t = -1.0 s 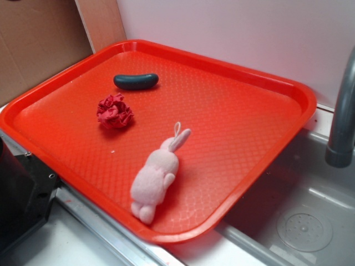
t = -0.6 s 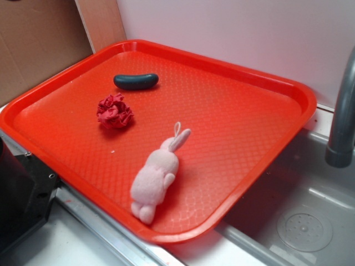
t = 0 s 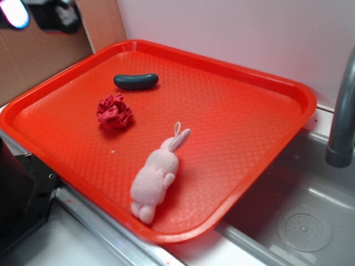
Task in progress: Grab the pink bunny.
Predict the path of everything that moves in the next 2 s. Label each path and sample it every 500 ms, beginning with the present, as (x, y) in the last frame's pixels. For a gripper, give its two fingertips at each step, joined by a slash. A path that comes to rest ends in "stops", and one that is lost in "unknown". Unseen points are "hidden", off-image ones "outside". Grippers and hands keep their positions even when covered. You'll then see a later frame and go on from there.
pink plush bunny: (156, 176) (156, 176) (156, 176) (147, 166) (121, 130)
robot's right gripper: (28, 29)/(68, 31) (88, 90)/(137, 90) (128, 151)/(176, 160) (151, 179)/(181, 185) (118, 134)/(146, 135)

